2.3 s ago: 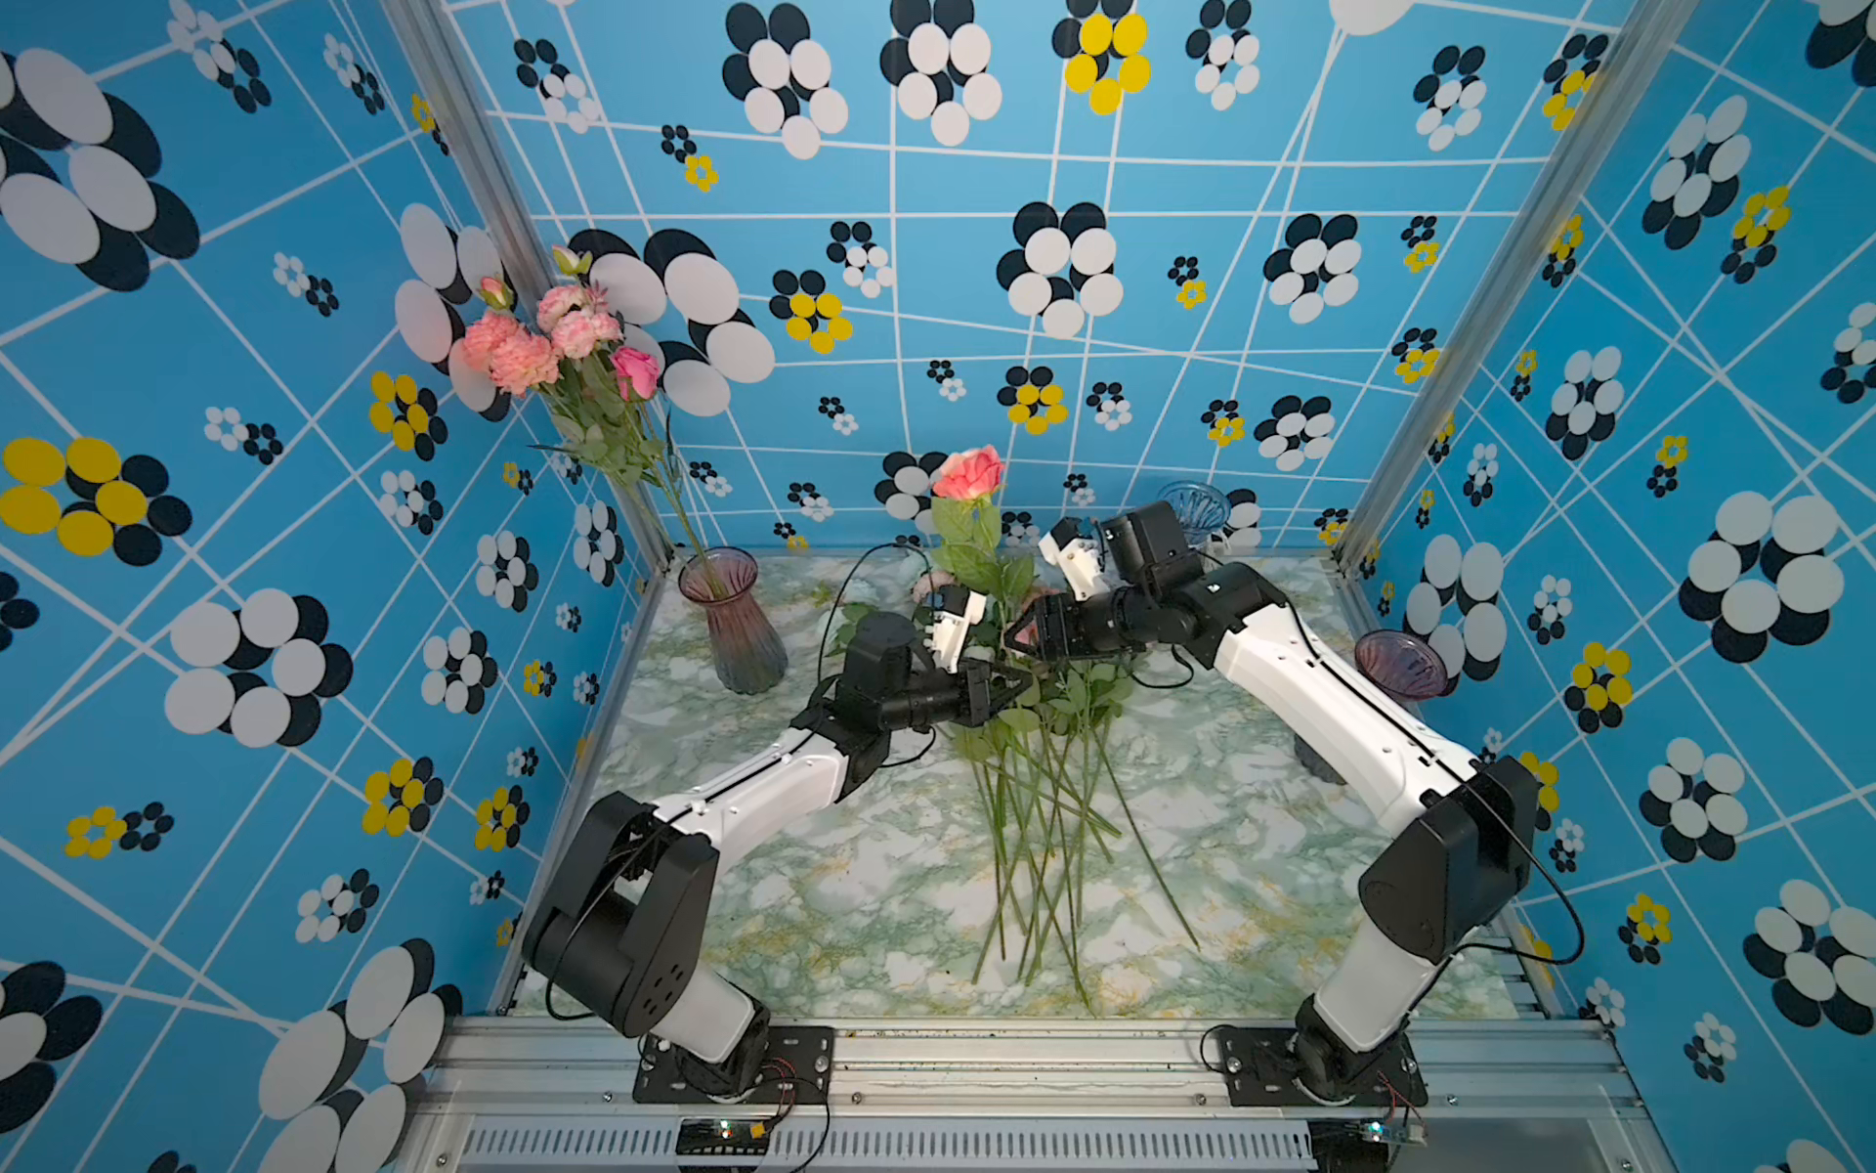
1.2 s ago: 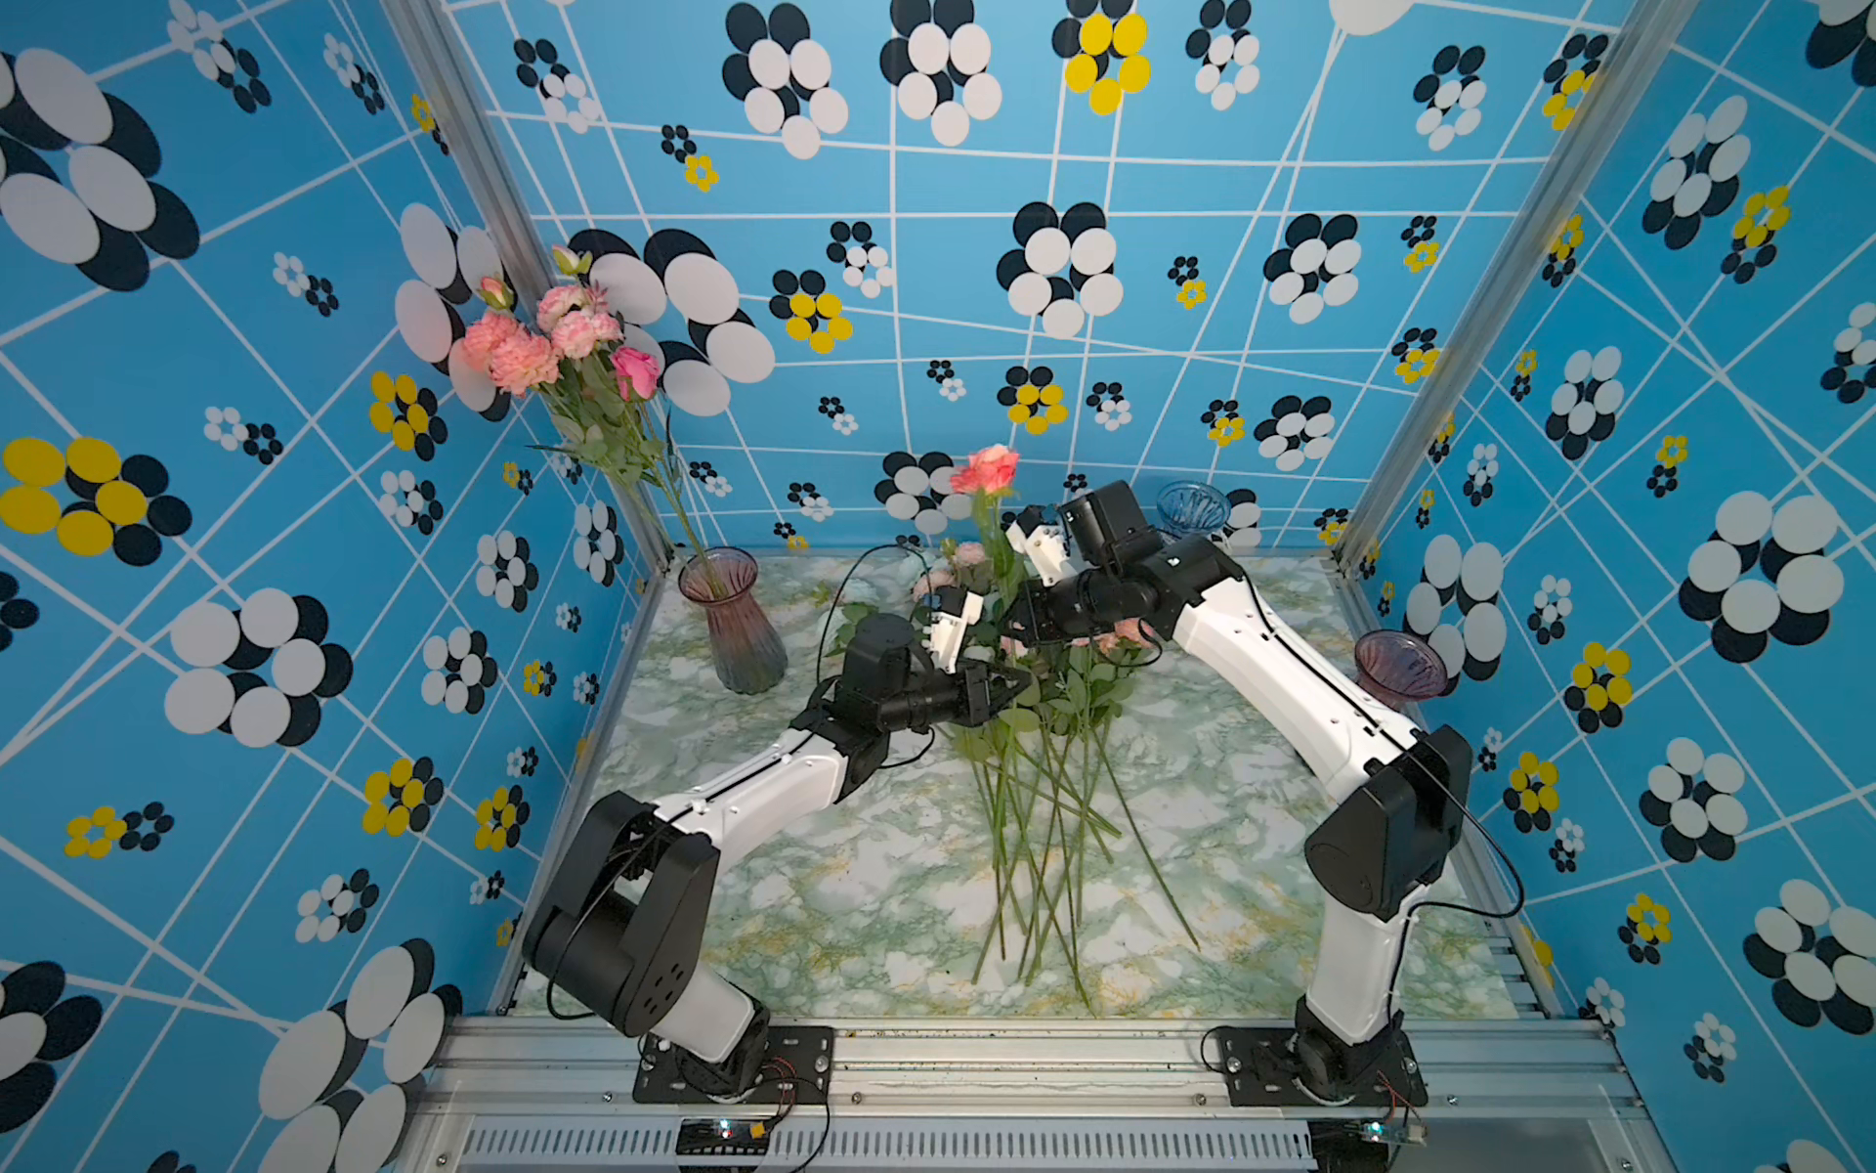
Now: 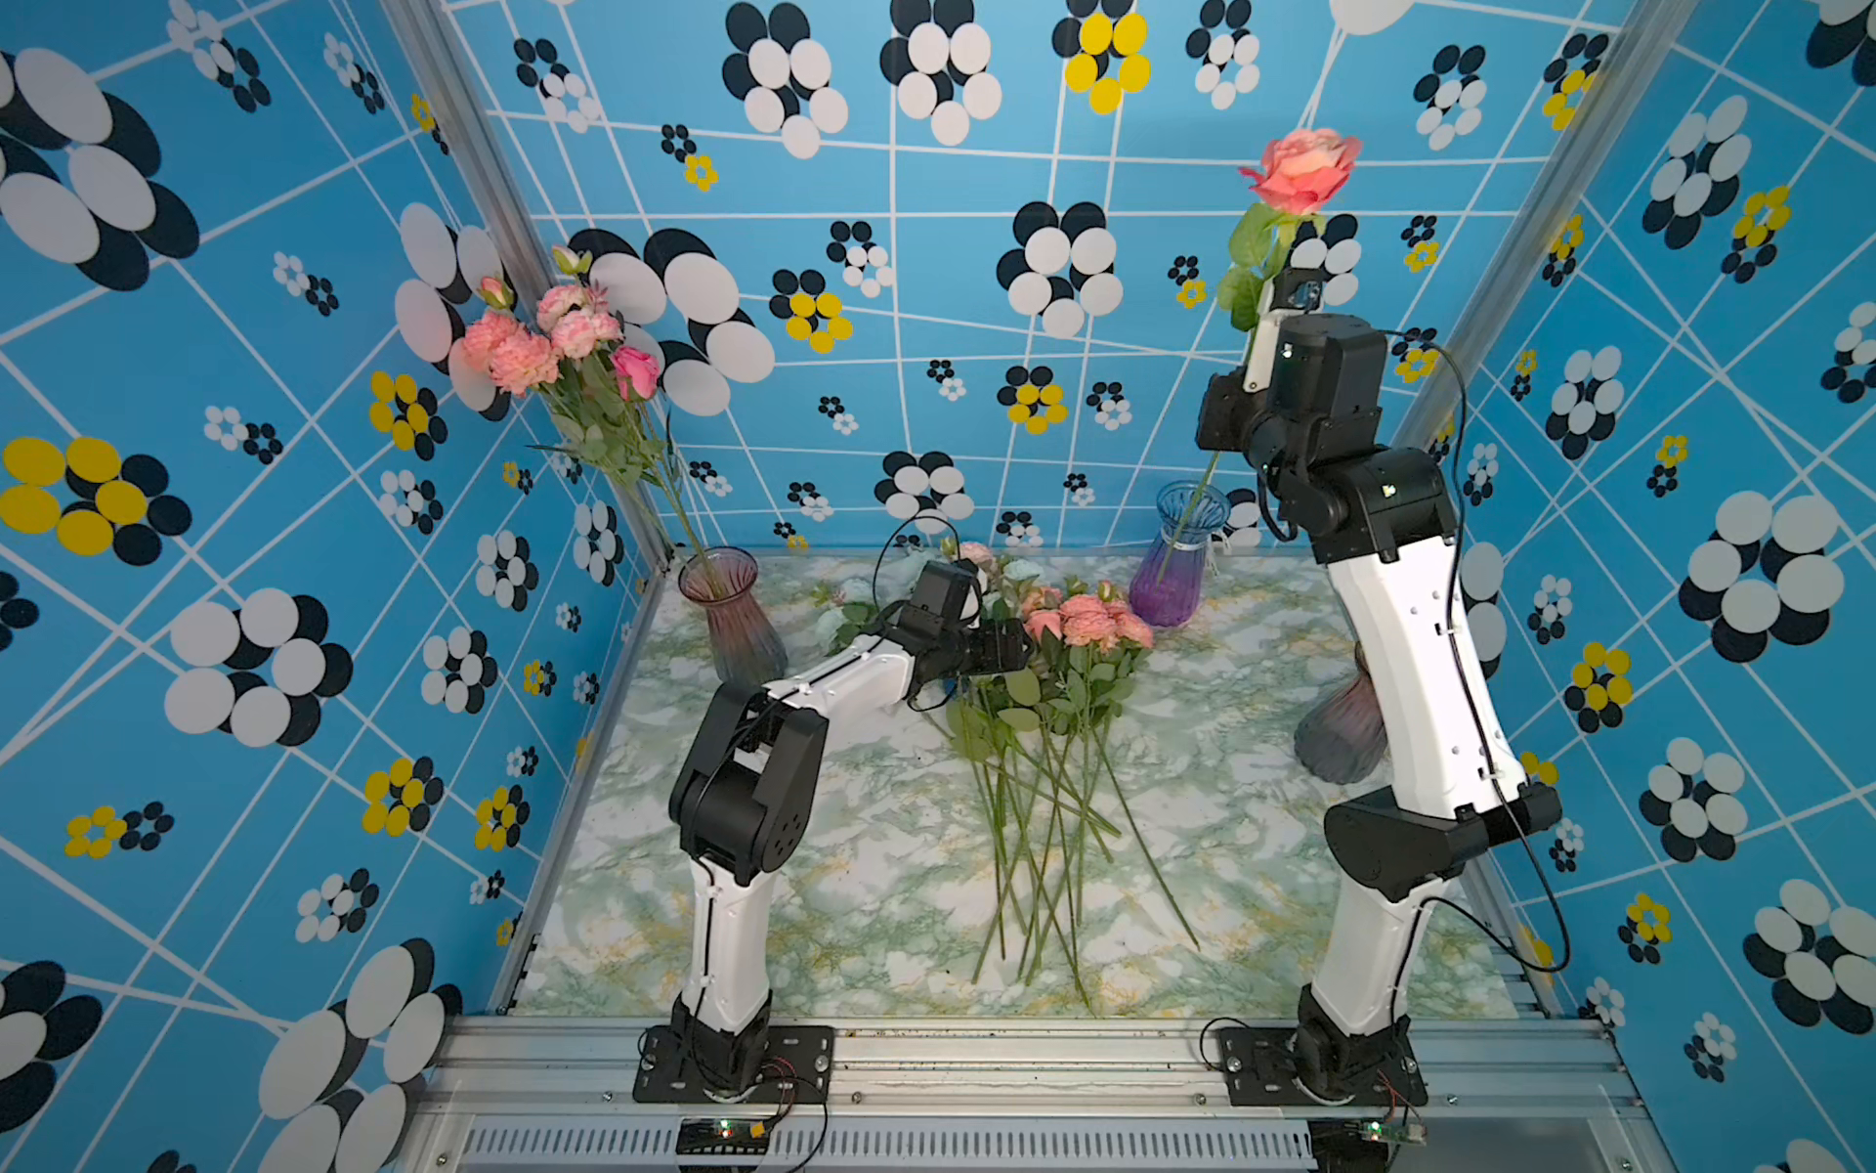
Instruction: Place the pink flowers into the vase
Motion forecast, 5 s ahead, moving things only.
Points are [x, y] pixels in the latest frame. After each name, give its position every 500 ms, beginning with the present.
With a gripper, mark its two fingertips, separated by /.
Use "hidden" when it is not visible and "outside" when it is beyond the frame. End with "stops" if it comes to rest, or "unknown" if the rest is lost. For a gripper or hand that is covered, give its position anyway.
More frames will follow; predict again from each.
coral pink open rose: [1254, 308] [1325, 235] [1269, 314] [1235, 377] [1191, 409] [1136, 432] stops
pink rosebud stem: [1023, 762] [1023, 762] [1023, 762] [1023, 762] [1023, 762] [1023, 762] [1023, 762] [1023, 762] [1023, 762] [1035, 709] [1051, 635]
robot's left gripper: [981, 655]/[1033, 648] [983, 651]/[1045, 661] [986, 649]/[1047, 657] [984, 654]/[1044, 654] [987, 667]/[1046, 664] [994, 676]/[1050, 665] [970, 683]/[1021, 663] [951, 724]/[1002, 699] [949, 726]/[998, 703] [954, 733]/[1007, 721] [971, 738]/[1004, 730]
robot's right gripper: [1233, 379]/[1237, 380] [1301, 299]/[1305, 300] [1266, 350]/[1270, 351] [1228, 400]/[1231, 400] [1215, 422]/[1241, 425] [1215, 436]/[1265, 444] [1119, 645]/[1156, 646] [1047, 726]/[1071, 726] [1035, 740]/[1052, 740] [1042, 729]/[1045, 728] [1058, 625]/[1060, 625]

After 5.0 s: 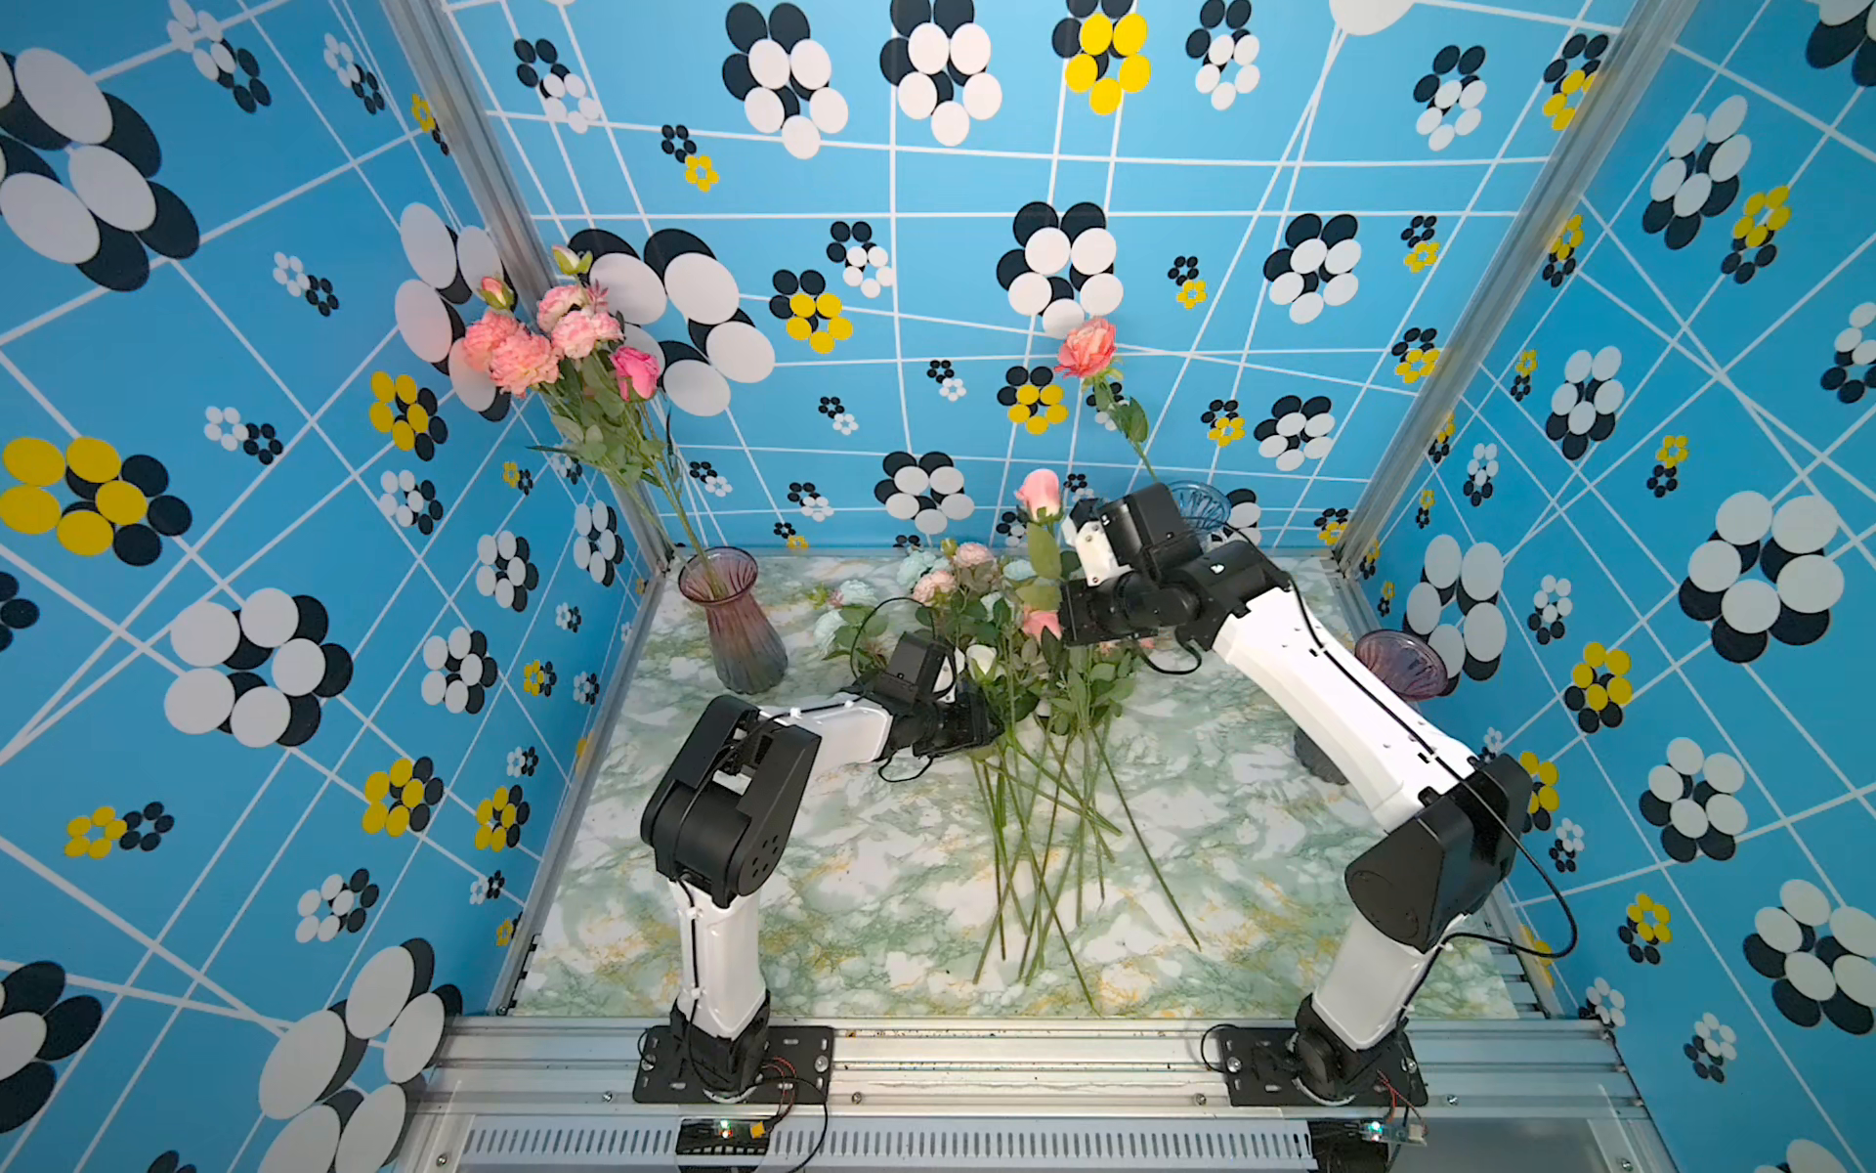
pink rosebud stem: [1052, 630] [1149, 478] [1245, 338] [1331, 254] [1294, 305] [1219, 393] [1198, 425] stops
robot's left gripper: [973, 738]/[1003, 730] [988, 733]/[994, 731] [987, 734]/[990, 733] [985, 735]/[988, 734] [985, 733]/[988, 733] [984, 734]/[988, 734] [985, 731]/[989, 730] [979, 729]/[986, 727] [959, 718]/[973, 714] [933, 703]/[948, 696] [905, 721]/[919, 710]
robot's right gripper: [1062, 618]/[1064, 617] [1147, 501]/[1150, 501] [1229, 368]/[1232, 368] [1365, 260]/[1369, 261] [1278, 315]/[1281, 315] [1222, 403]/[1225, 403] [1205, 431]/[1219, 431] [1198, 437]/[1241, 439] [1198, 458]/[1264, 467] [1039, 645]/[1094, 639] [963, 729]/[1000, 722]

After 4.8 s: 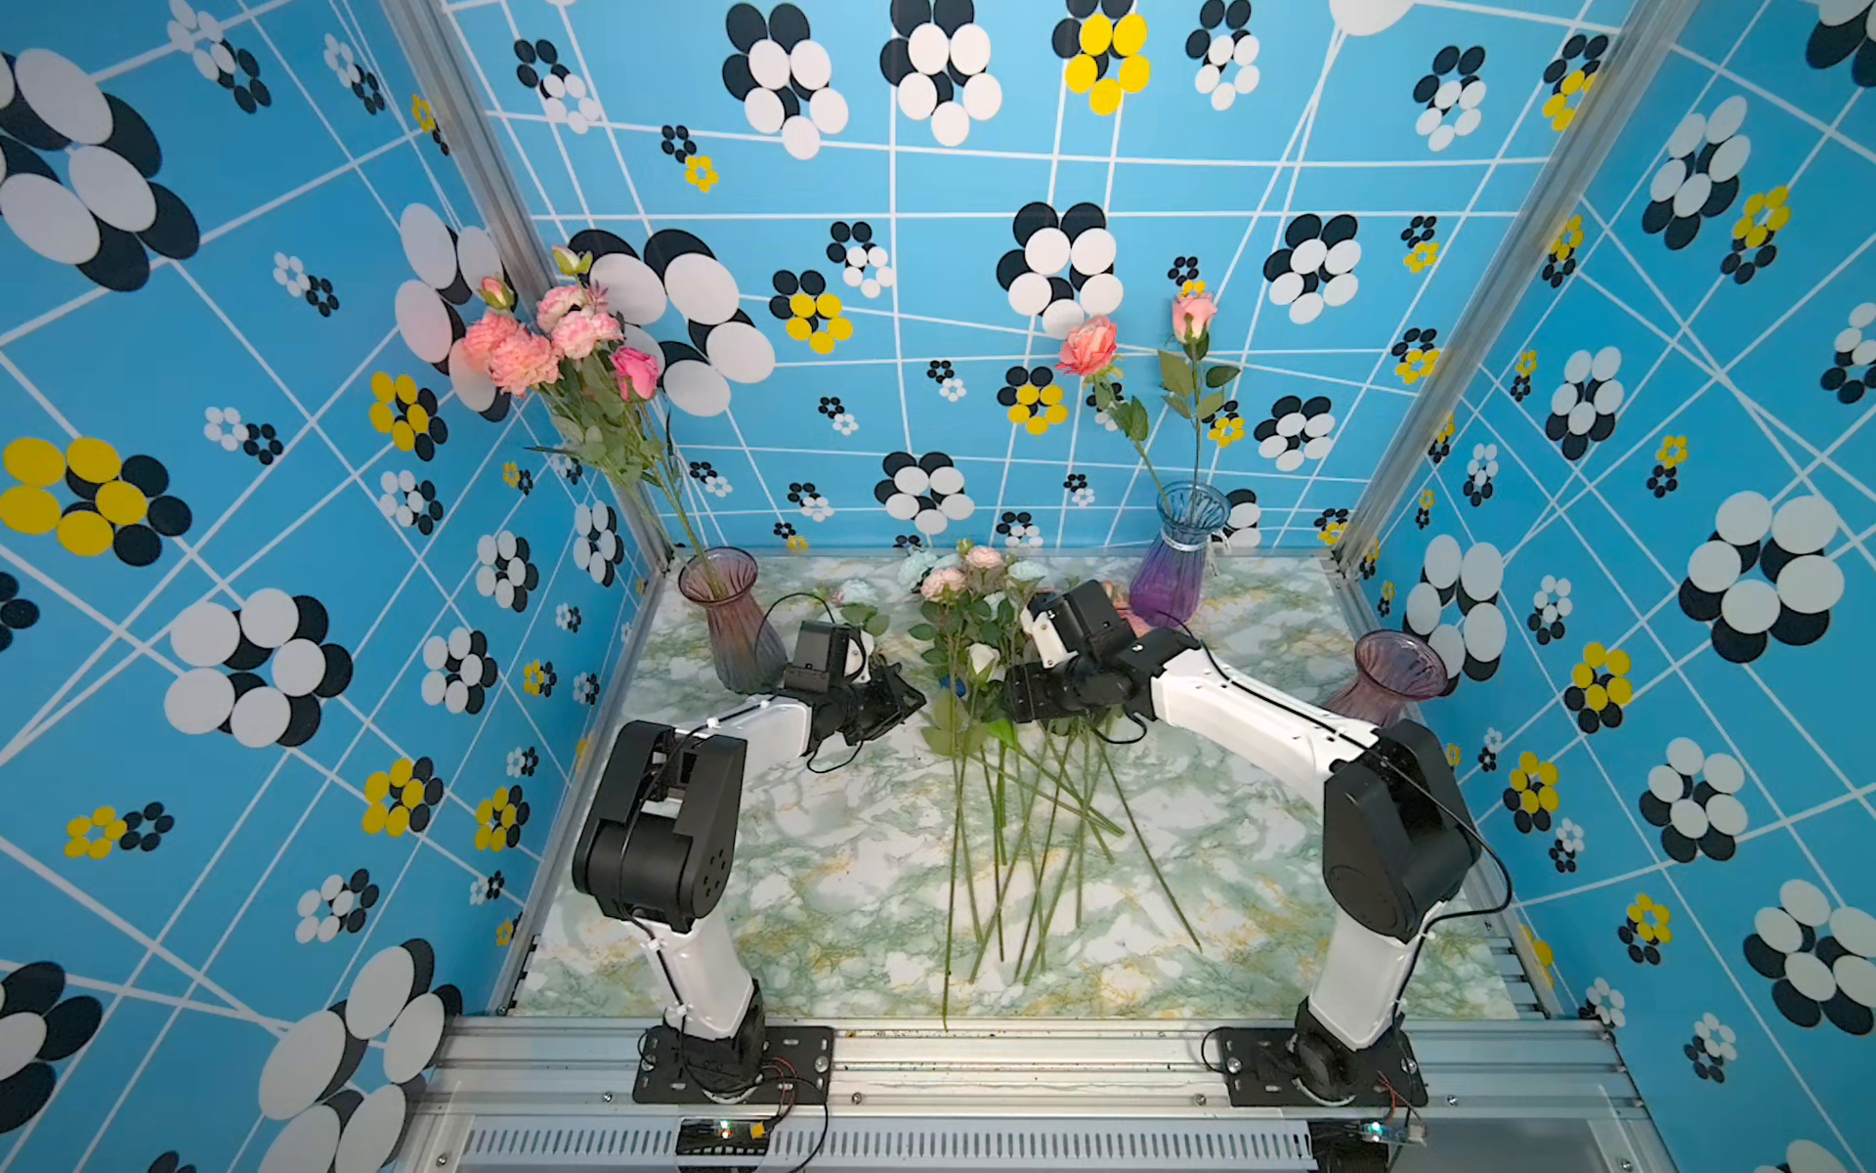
pale pink two-bloom flower spray: [961, 704] [961, 704] [961, 704] [947, 630] [1023, 440] [1231, 211] [1293, 199] [1237, 287] [1214, 358] [1250, 365] [1272, 369]
robot's left gripper: [911, 711]/[925, 700] [893, 723]/[907, 711] [886, 722]/[900, 710] [886, 725]/[901, 713] [914, 717]/[931, 709] [979, 669]/[1005, 669] [988, 671]/[1028, 678] [981, 679]/[1039, 691] [987, 686]/[1045, 700] stops
robot's right gripper: [1000, 702]/[1043, 696] [939, 717]/[966, 712] [947, 732]/[959, 730] [950, 705]/[953, 705] [1022, 528]/[1025, 528] [1201, 323]/[1205, 323] [1254, 290]/[1258, 291] [1205, 375]/[1209, 375] [1187, 448]/[1193, 448] [1214, 426]/[1261, 431] [1122, 689]/[1162, 691]

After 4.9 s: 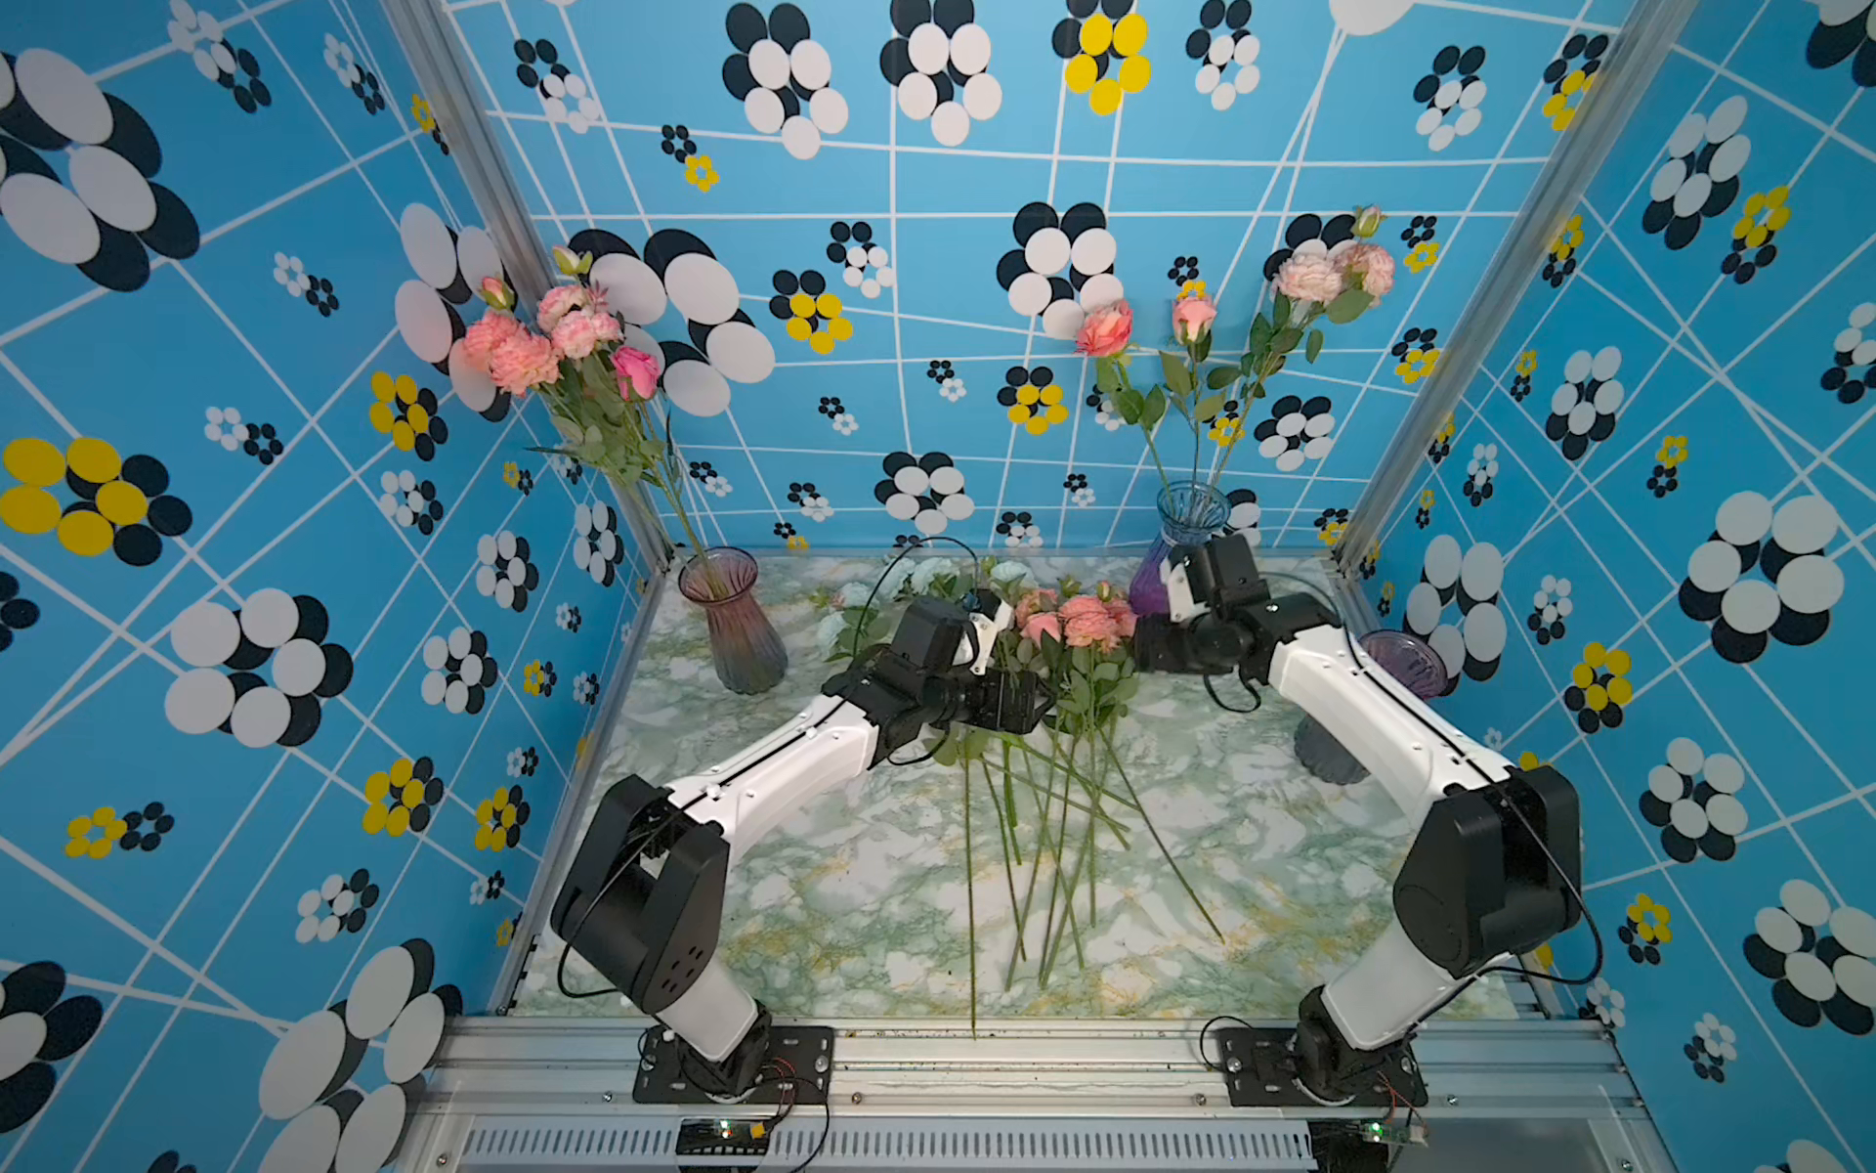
coral two-bloom flower spray: [1085, 721] [1085, 721] [1086, 710] [1115, 526] [1287, 259] [1240, 297] [1204, 392] [1224, 412] [1243, 431] stops
robot's left gripper: [994, 688]/[1054, 699] [974, 704]/[1035, 713] [971, 705]/[1033, 713] [966, 702]/[1027, 708] [963, 702]/[1024, 708] [953, 699]/[1013, 703] [953, 703]/[1013, 704] [968, 709]/[1029, 714] [1050, 726]/[1110, 726] [1085, 733]/[1136, 723] [1100, 731]/[1130, 724]
robot's right gripper: [1132, 647]/[1174, 649] [1078, 756]/[1107, 757] [1082, 755]/[1088, 755] [1110, 584]/[1113, 584] [1246, 360]/[1250, 360] [1218, 367]/[1222, 367] [1205, 462]/[1210, 462] [1219, 432]/[1252, 435] [1216, 483]/[1284, 494] [1191, 615]/[1269, 625] [1185, 664]/[1262, 674]

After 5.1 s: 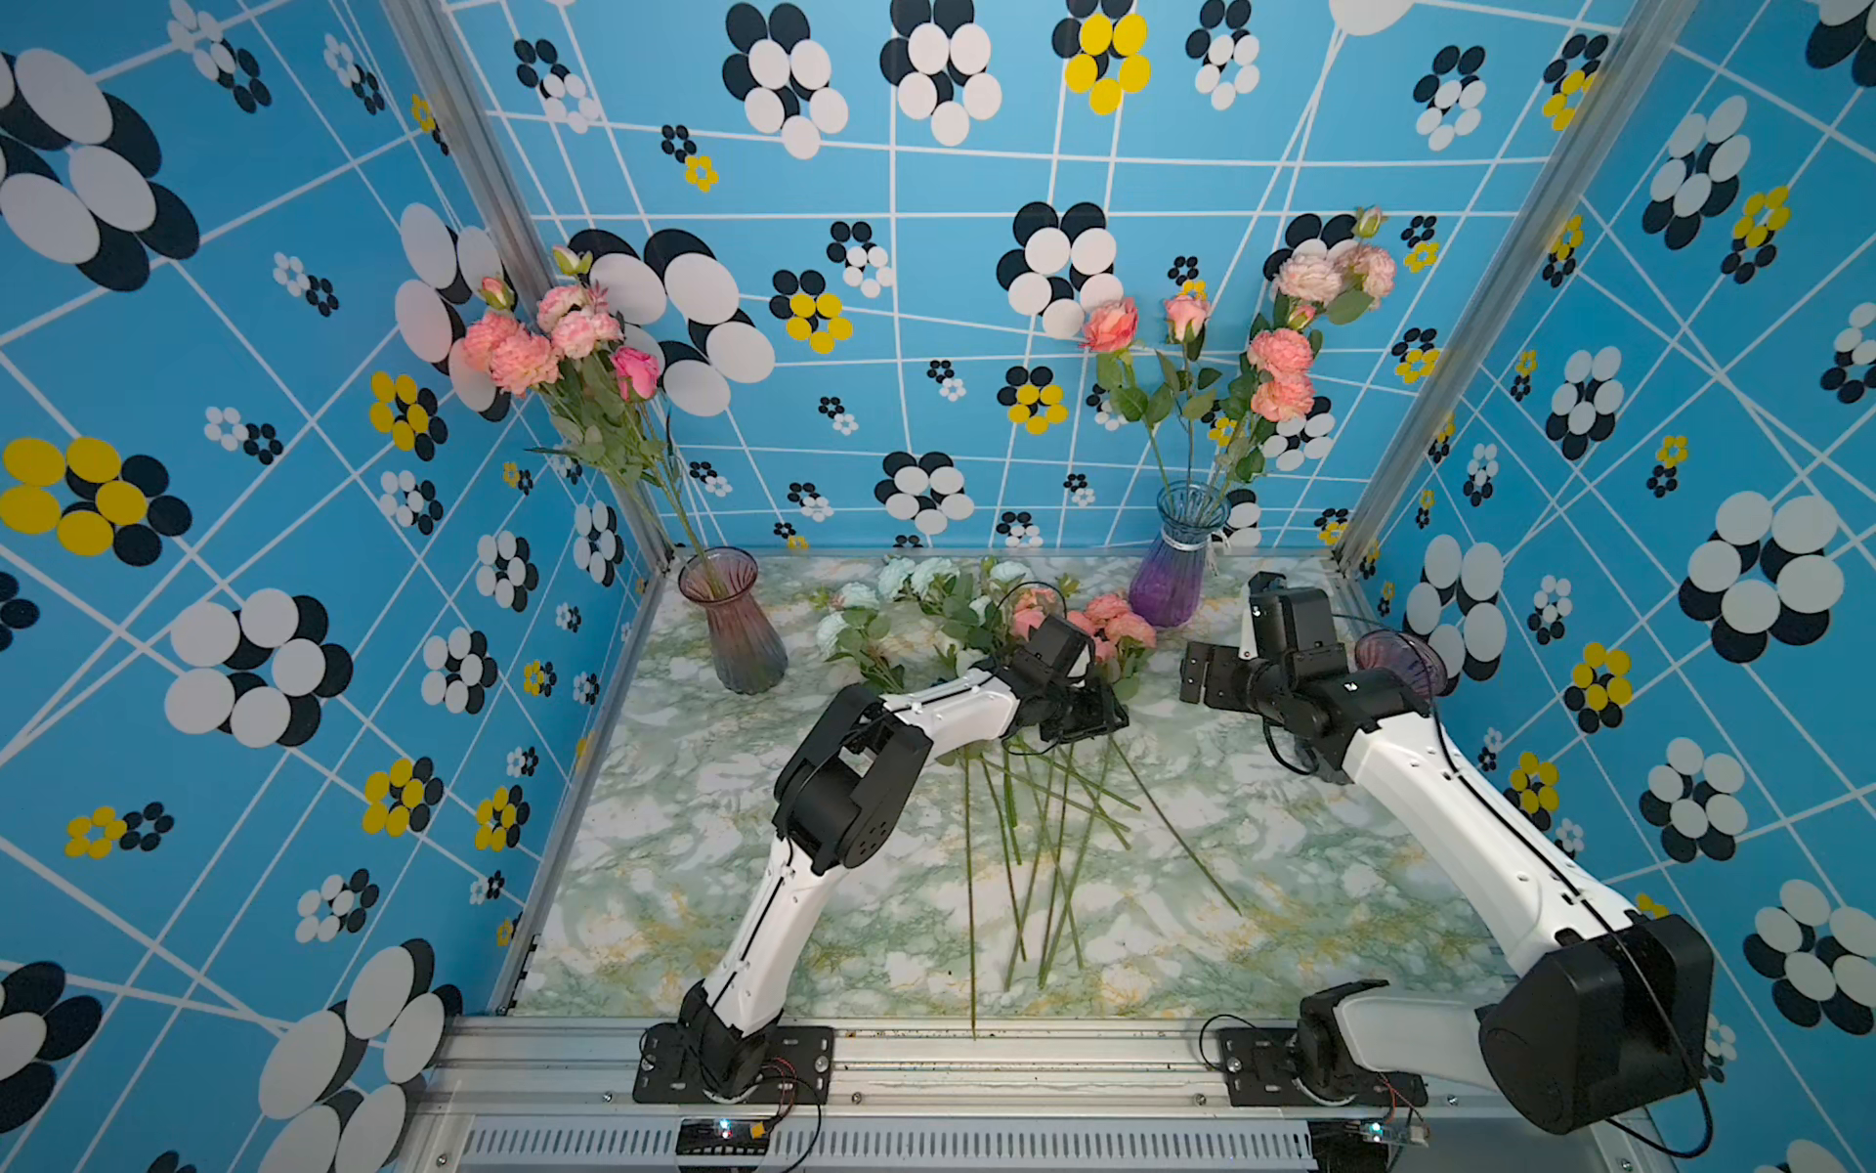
light pink single rose: [1108, 736] [1105, 727] [1095, 711] [1088, 700] [1090, 709] stops
robot's left gripper: [1103, 728]/[1128, 722] [1102, 722]/[1108, 720] [1094, 694]/[1097, 693] [1083, 680]/[1091, 678] [1080, 688]/[1095, 683] [1074, 658]/[1088, 653] [1099, 682]/[1113, 678] [1089, 701]/[1102, 697] [1072, 708]/[1087, 704] [1083, 717]/[1098, 713] [1089, 721]/[1098, 718]
robot's right gripper: [1184, 666]/[1261, 676] [1180, 676]/[1254, 687] [1155, 694]/[1227, 703] [1125, 718]/[1192, 723] [1120, 722]/[1187, 727] [1118, 724]/[1184, 730] [1117, 735]/[1178, 742] stops

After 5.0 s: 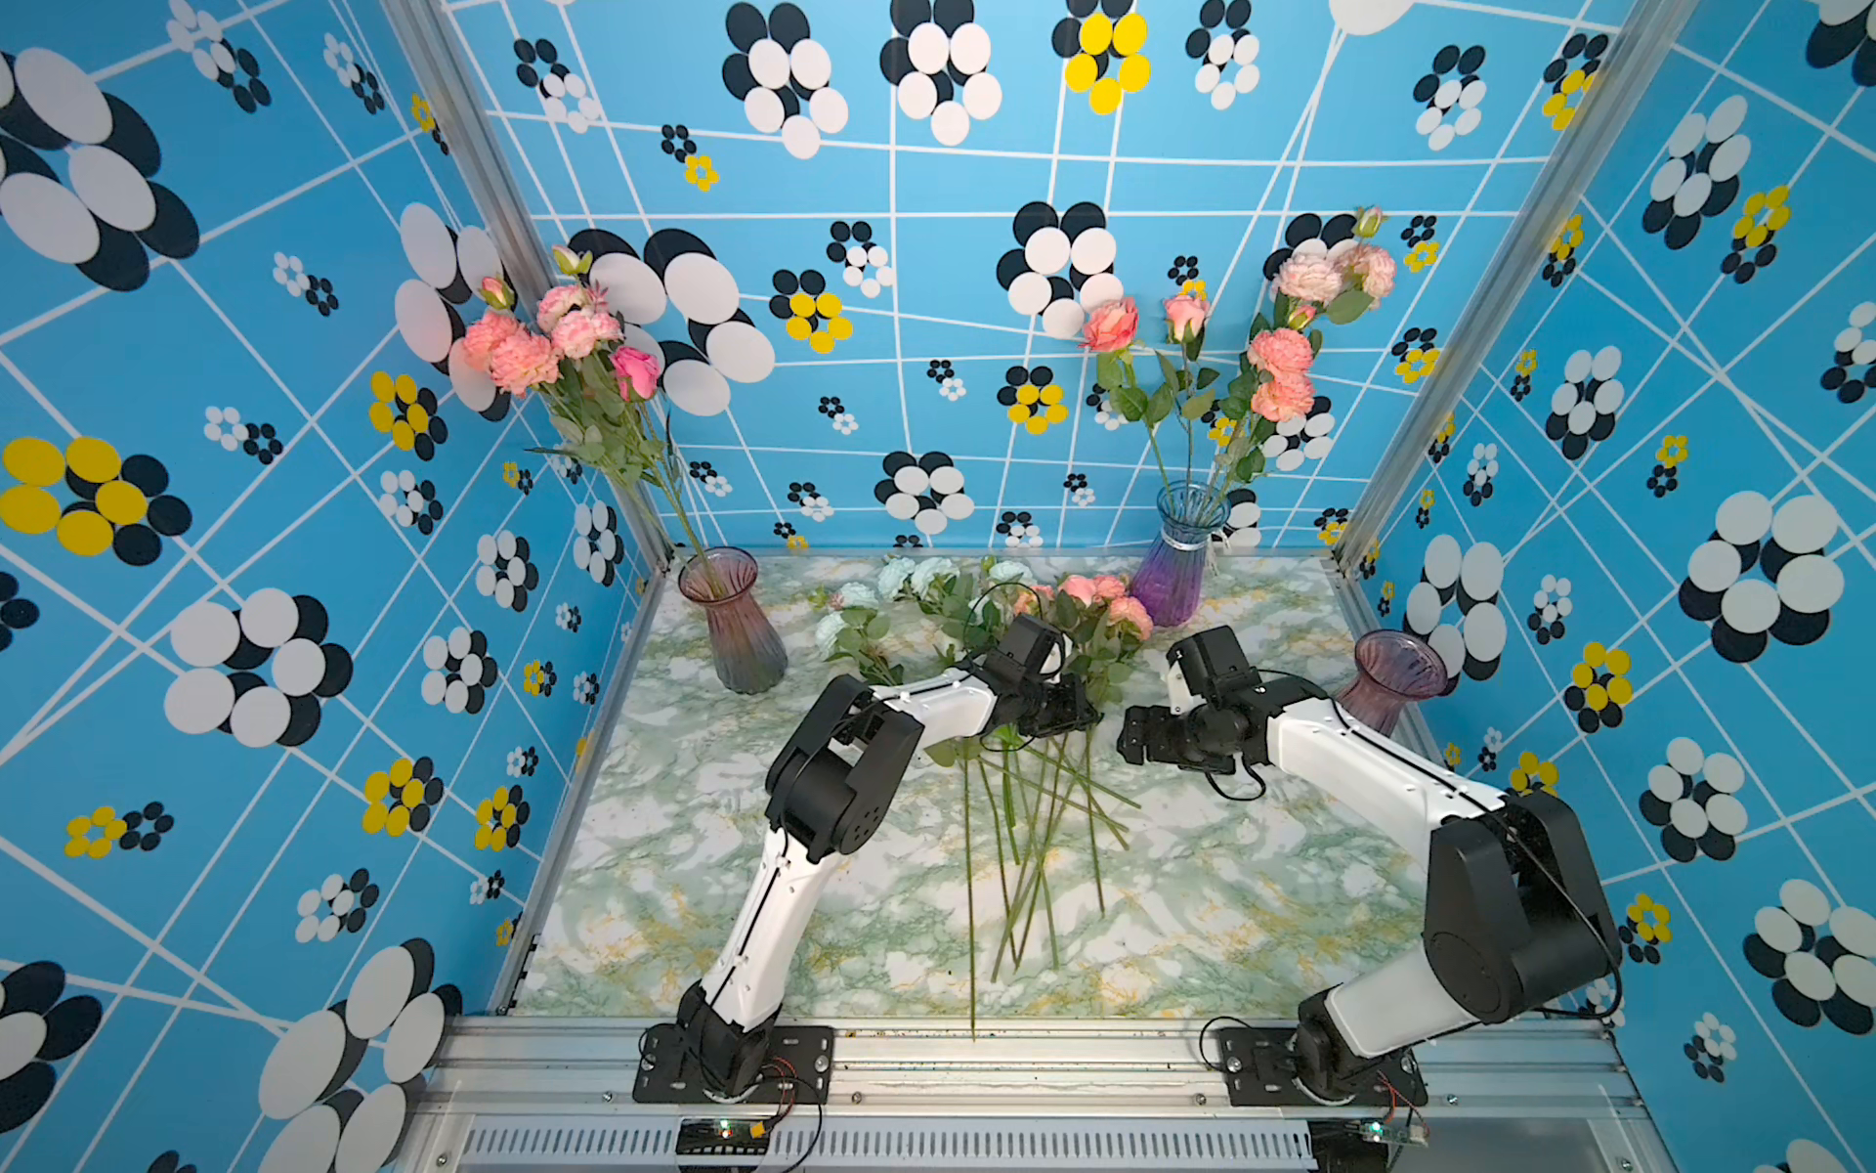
light pink single rose: [1085, 718] [1082, 708] [1088, 619] [1103, 627] [1111, 628] [1117, 628] [1153, 616] [1242, 568] [1335, 517] [1422, 472] [1427, 521]
robot's left gripper: [1090, 720]/[1098, 718] [1089, 708]/[1091, 708] [1100, 634]/[1102, 633] [1116, 646]/[1118, 645] [1124, 647]/[1125, 647] [1128, 645]/[1130, 645] [1086, 625]/[1124, 608] [1049, 601]/[1089, 587] [1052, 630]/[1106, 648] [1037, 600]/[1102, 638] [1062, 574]/[1127, 613]
robot's right gripper: [1120, 747]/[1181, 755] [1120, 747]/[1180, 755] [1111, 718]/[1166, 727] [1109, 679]/[1147, 688] [1109, 688]/[1138, 695] [1113, 687]/[1114, 687] [1148, 687]/[1150, 687] [1398, 536]/[1401, 536] [1461, 488]/[1465, 488] [1406, 559]/[1409, 559] [1399, 608]/[1403, 609]

